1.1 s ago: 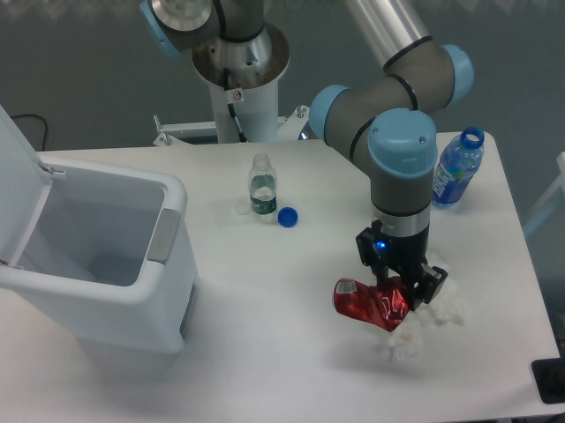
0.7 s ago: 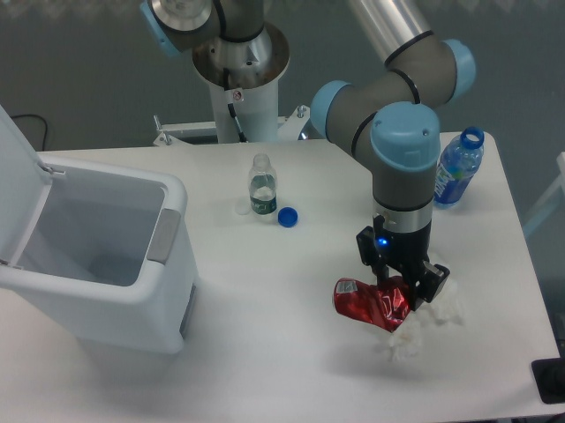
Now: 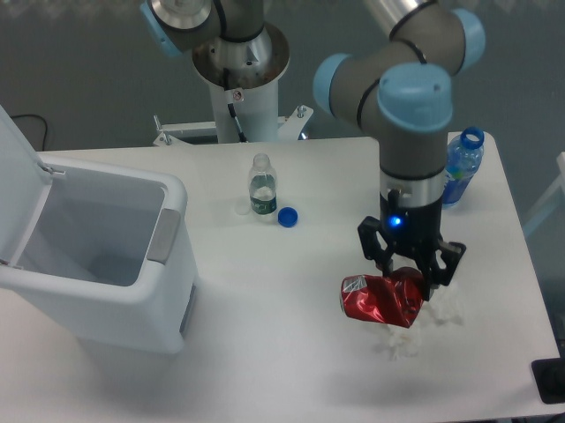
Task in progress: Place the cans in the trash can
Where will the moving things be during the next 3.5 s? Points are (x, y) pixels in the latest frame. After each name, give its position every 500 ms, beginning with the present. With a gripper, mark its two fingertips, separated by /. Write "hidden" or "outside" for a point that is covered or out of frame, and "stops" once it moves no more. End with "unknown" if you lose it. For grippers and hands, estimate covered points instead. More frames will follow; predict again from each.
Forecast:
crushed red can: (381, 300) (351, 274) (257, 249) (143, 236) (100, 216) (94, 210) (99, 254) (112, 284)
gripper: (428, 296)/(395, 283) (391, 266)/(351, 262) (310, 246)/(267, 242) (189, 240)/(149, 229) (152, 224)/(114, 210) (149, 215)/(113, 201) (141, 220)/(99, 202) (150, 210)/(91, 186)

